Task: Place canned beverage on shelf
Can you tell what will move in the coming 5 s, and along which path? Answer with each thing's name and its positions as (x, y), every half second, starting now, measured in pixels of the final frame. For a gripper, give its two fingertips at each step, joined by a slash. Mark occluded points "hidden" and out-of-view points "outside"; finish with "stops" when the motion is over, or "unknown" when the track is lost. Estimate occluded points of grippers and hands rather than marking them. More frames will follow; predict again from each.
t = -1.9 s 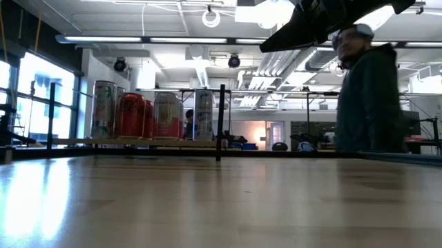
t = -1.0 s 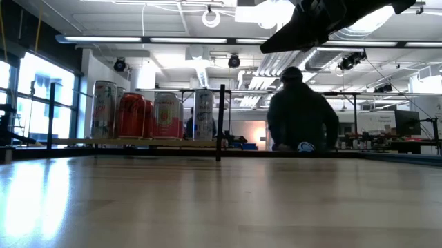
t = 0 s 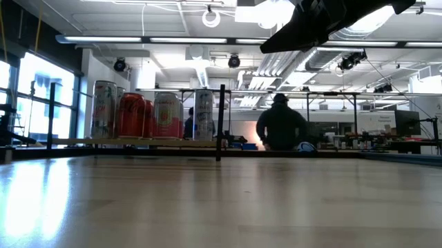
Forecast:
white slim beverage can: hidden hidden hidden (62, 97) (160, 83) (190, 90) (196, 98) (199, 106) stops
robot's left gripper: outside outside outside (96, 58)/(86, 57) (176, 55)/(175, 52) (189, 66)/(190, 66) (197, 72)/(198, 73) (198, 90)/(199, 92) (202, 85)/(204, 84) (200, 86)/(201, 86) (198, 87)/(200, 87)

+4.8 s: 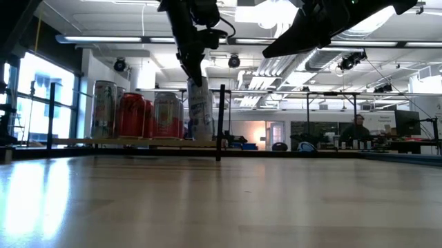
robot's left gripper: (199, 87)/(200, 87) (199, 89)/(200, 89) (200, 92)/(202, 92) (199, 93)/(201, 93) (198, 95)/(200, 95) (195, 92)/(197, 96) (191, 92)/(199, 95) (184, 93)/(197, 95) (183, 90)/(195, 93) (193, 90)/(199, 92) (201, 88)/(202, 90)

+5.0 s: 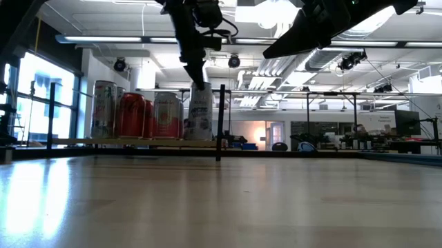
robot's left gripper: (201, 88)/(202, 90) (203, 88)/(202, 90) (203, 88)/(202, 91) (203, 88)/(201, 91) (204, 88)/(202, 91) (204, 88)/(201, 92) (202, 87)/(200, 92) (201, 83)/(199, 89) (184, 58)/(184, 55) (179, 60)/(179, 58) (156, 69)/(156, 69)
robot's right gripper: (263, 56)/(263, 56) (263, 56)/(263, 56) (263, 56)/(263, 56) (263, 56)/(263, 56) (263, 56)/(263, 56) (263, 56)/(263, 56) (263, 56)/(263, 56) (263, 56)/(263, 56) (263, 56)/(263, 56) (267, 66)/(267, 66) (288, 63)/(288, 63)

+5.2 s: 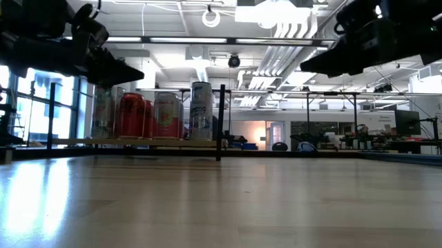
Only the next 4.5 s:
robot's left gripper: (146, 75)/(146, 75) (134, 59)/(134, 59) (122, 65)/(122, 65) (120, 69)/(120, 69) stops
robot's right gripper: (297, 68)/(297, 68) (325, 79)/(325, 79) (337, 68)/(337, 68) stops

